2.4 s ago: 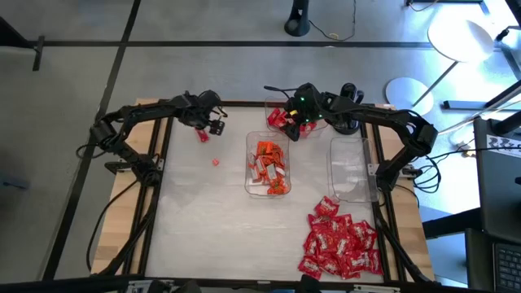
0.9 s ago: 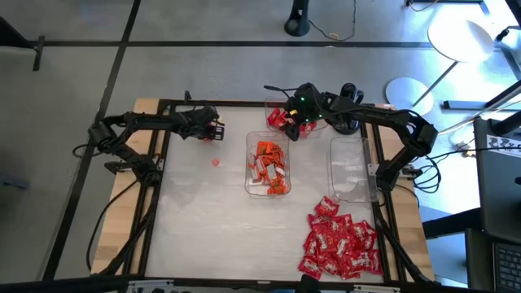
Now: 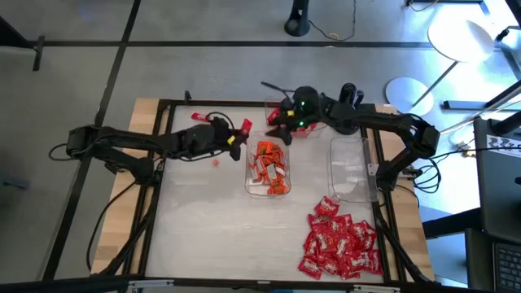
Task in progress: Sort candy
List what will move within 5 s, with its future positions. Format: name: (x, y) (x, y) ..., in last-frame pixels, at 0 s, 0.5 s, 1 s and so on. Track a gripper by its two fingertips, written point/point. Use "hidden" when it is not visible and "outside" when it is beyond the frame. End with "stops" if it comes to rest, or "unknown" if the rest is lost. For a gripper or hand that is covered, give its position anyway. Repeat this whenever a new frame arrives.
small red candy bar: (246, 127) (247, 128) (249, 129) (250, 130) (257, 126) (280, 109) (291, 112) stops
robot's left gripper: (244, 131)/(248, 134) (249, 133)/(252, 138) (250, 135)/(253, 140) (250, 135)/(253, 140) (249, 133)/(255, 144) (243, 139)/(250, 149) (241, 140)/(248, 150) (241, 140)/(248, 150) (232, 132)/(241, 139) (202, 115)/(213, 117) (201, 111)/(210, 112)
robot's right gripper: (266, 134)/(268, 125) (252, 138)/(254, 127) (245, 140)/(247, 129) (246, 132)/(246, 131) (250, 129)/(250, 128) (279, 106)/(280, 105) (287, 111)/(288, 110) (285, 114)/(289, 109) (282, 119)/(289, 110) stops

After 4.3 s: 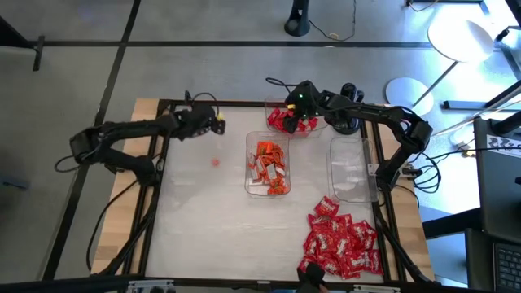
robot's left gripper: (208, 118)/(219, 121) (199, 112)/(209, 113) (205, 116)/(213, 118) (208, 135)/(214, 139) (211, 145)/(216, 150) (207, 134)/(214, 138) (208, 139)/(214, 143) (207, 142)/(209, 143) (215, 141)/(215, 141) (218, 136)/(219, 137) (204, 133)/(210, 145)

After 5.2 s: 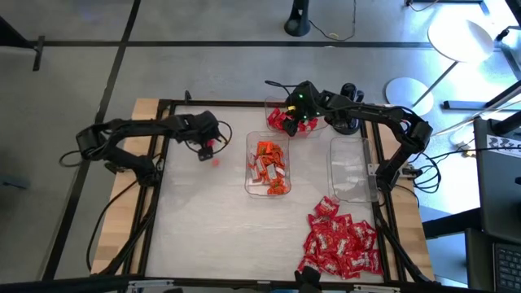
small red candy bar: (209, 142) (209, 142) (208, 141) (210, 144) (223, 139) (236, 134) (247, 130) (248, 131) (267, 116) (285, 104) (285, 104)
robot's left gripper: (207, 133)/(211, 147) (207, 136)/(209, 149) (203, 140)/(207, 152) (207, 143)/(209, 150) (218, 139)/(220, 144) (240, 131)/(241, 136) (247, 130)/(248, 136) (248, 130)/(249, 137) (239, 122)/(240, 128) (233, 135)/(235, 141) (231, 145)/(233, 150)
robot's right gripper: (280, 123)/(285, 114) (279, 126)/(284, 116) (275, 132)/(279, 121) (275, 132)/(280, 121) (269, 133)/(271, 123) (251, 147)/(250, 134) (239, 149)/(238, 134) (238, 142)/(238, 137) (259, 125)/(260, 122) (288, 109)/(290, 105) (287, 111)/(291, 106)

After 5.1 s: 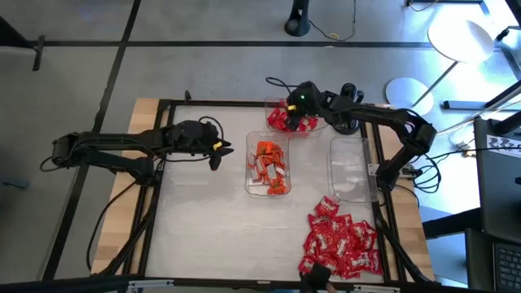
red Skittles packet: (318, 221) (318, 221) (318, 221) (318, 221) (318, 221) (318, 220) (324, 197) (341, 172) (349, 177) (343, 180) (342, 181)
robot's left gripper: (231, 145)/(233, 150) (229, 152)/(231, 157) (230, 165)/(232, 169) stops
robot's right gripper: (286, 112)/(291, 105) (289, 130)/(296, 116) (314, 194)/(315, 177) (318, 226)/(316, 208) (315, 222)/(315, 213) (315, 220)/(315, 220) (320, 195)/(320, 195) (347, 164)/(347, 164) (350, 172)/(350, 172) (343, 180)/(349, 171) (315, 207)/(314, 194)

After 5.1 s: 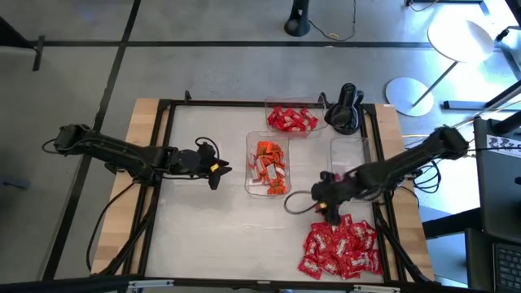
red Skittles packet: (327, 207) hidden hidden hidden hidden hidden (343, 179) (341, 179) hidden (339, 178) (339, 178)
robot's right gripper: (315, 211)/(315, 198) (316, 214)/(317, 203) (316, 209)/(318, 202) (316, 207)/(316, 207) (307, 203)/(307, 203) (330, 169)/(330, 169) (344, 166)/(344, 166) (344, 175)/(347, 170) (319, 209)/(320, 193) (317, 227)/(316, 214) (316, 229)/(315, 220)

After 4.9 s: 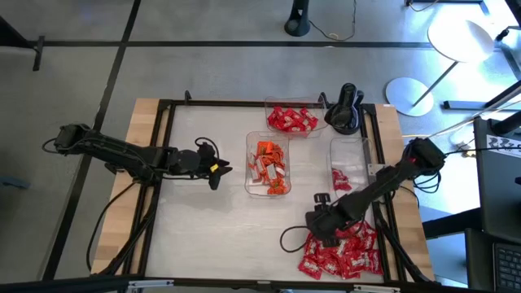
red Skittles packet: hidden hidden hidden hidden hidden (315, 215) (317, 216) hidden hidden (348, 164) (347, 170)
red Skittles packet: (313, 245) (308, 248) (304, 249) (300, 248) (299, 248) (299, 245) (296, 241) stops
robot's right gripper: (317, 228)/(316, 219) (316, 230)/(315, 222) (315, 224)/(315, 223) (312, 212)/(312, 212) (316, 229)/(316, 221) (311, 232)/(314, 215) (313, 224)/(314, 217) (315, 222)/(315, 220) (320, 204)/(321, 201) (344, 166)/(346, 164) (346, 173)/(349, 170)

